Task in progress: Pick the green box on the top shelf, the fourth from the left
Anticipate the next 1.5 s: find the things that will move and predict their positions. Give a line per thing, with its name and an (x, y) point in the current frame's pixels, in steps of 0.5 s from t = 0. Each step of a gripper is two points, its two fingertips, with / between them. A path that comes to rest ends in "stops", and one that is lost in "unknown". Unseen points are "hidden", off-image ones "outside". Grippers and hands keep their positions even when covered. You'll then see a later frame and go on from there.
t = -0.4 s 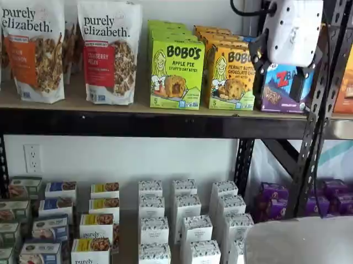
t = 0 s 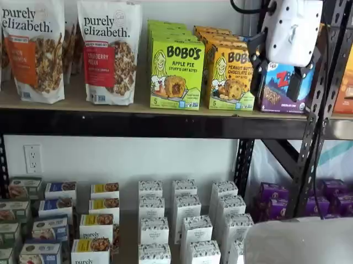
robot gripper: (254, 95)/(292, 100) (243, 89)/(280, 94) (220, 74)/(256, 79) (189, 57)/(224, 62)

